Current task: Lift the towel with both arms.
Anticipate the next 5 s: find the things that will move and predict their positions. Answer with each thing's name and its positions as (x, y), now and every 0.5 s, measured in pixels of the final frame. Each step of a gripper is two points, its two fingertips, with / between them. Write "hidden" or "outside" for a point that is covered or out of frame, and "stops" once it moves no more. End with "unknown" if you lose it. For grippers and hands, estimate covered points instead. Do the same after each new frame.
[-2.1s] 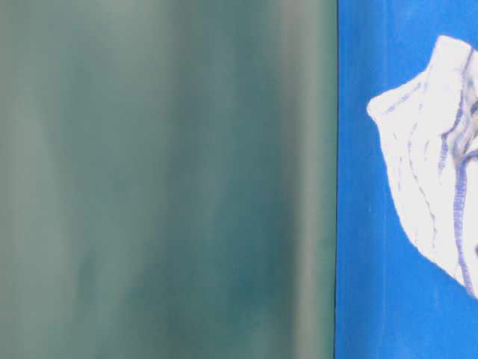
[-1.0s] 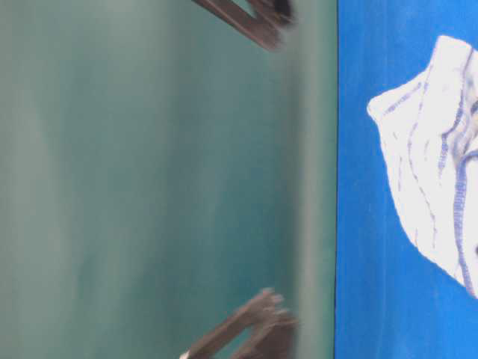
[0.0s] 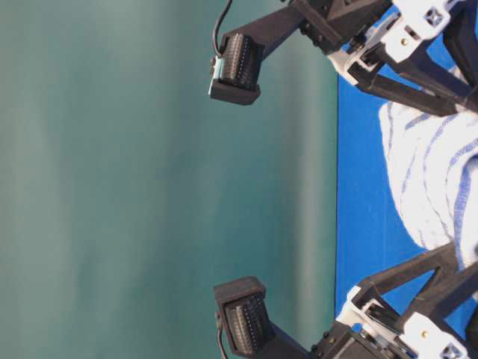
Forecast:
white towel with blue stripes: (442, 172) (439, 171) (261, 197) (82, 224) (68, 229) (363, 218) (436, 215) (436, 215) (436, 215) (437, 215) (422, 223)
left gripper: (460, 245)/(477, 263) (453, 259)/(464, 277) (243, 300)/(251, 314) (31, 342)/(37, 351) (12, 355)/(19, 358) (16, 328)/(25, 334) (161, 305)/(170, 329) (337, 300)/(342, 318) (477, 296)/(477, 307) (477, 291)/(477, 301) (430, 293)/(435, 300)
right gripper: (454, 111)/(477, 107) (459, 111)/(468, 105) (250, 127)/(259, 121) (40, 143)/(49, 137) (10, 155)/(19, 149) (8, 156)/(32, 153) (157, 135)/(171, 130) (327, 136)/(341, 131) (461, 145)/(477, 140) (473, 155)/(477, 149) (416, 160)/(421, 153)

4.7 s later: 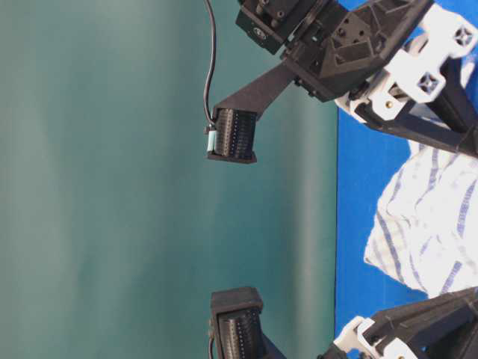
white towel with blue stripes: (437, 215) (412, 227) (216, 213) (88, 200) (76, 189) (193, 176) (438, 156) (438, 156) (438, 156) (440, 160) (438, 170)
left gripper: (477, 290)/(477, 298) (399, 295)/(407, 301) outside outside outside outside (47, 285)/(57, 295) (245, 245)/(265, 266) (389, 241)/(433, 254) (437, 259)/(477, 269) (461, 269)/(472, 277)
right gripper: (477, 158)/(477, 151) (376, 162)/(384, 155) outside outside outside outside (41, 117)/(51, 111) (238, 88)/(252, 82) (381, 93)/(406, 89) (452, 98)/(476, 97) (452, 105)/(461, 99)

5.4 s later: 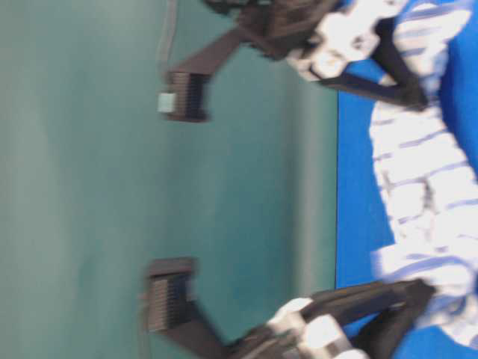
white towel with blue stripes: (429, 183) (245, 185) (72, 181) (21, 173) (25, 190) (267, 176) (438, 165) (439, 166) stops
left gripper: (423, 283)/(434, 290) (180, 326)/(189, 331) (22, 355)/(32, 358) outside outside outside (99, 286)/(110, 300) (297, 236)/(328, 254) (442, 216)/(474, 235) (476, 215)/(477, 236) (473, 219)/(477, 229)
right gripper: (419, 108)/(427, 102) (188, 131)/(197, 126) (58, 141)/(67, 135) outside outside outside (96, 111)/(108, 104) (282, 86)/(299, 78) (415, 84)/(437, 75) (465, 89)/(477, 79) (472, 91)/(477, 85)

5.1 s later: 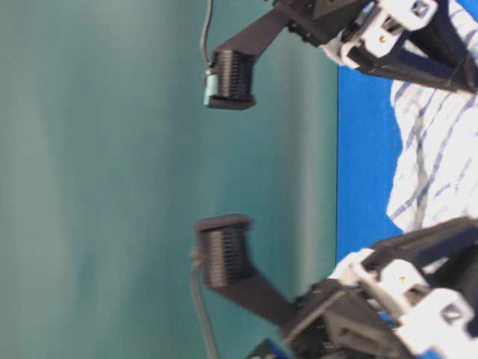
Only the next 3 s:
white towel with blue stripes: (441, 169) (378, 208) (214, 224) (100, 232) (66, 232) (173, 223) (353, 207)
left gripper: (472, 220)/(477, 228) (329, 248)/(337, 258) (115, 304)/(123, 311) outside outside outside outside
right gripper: (473, 92)/(477, 86) (302, 127)/(312, 122) (134, 155)/(143, 148) outside outside outside (0, 155)/(4, 150)

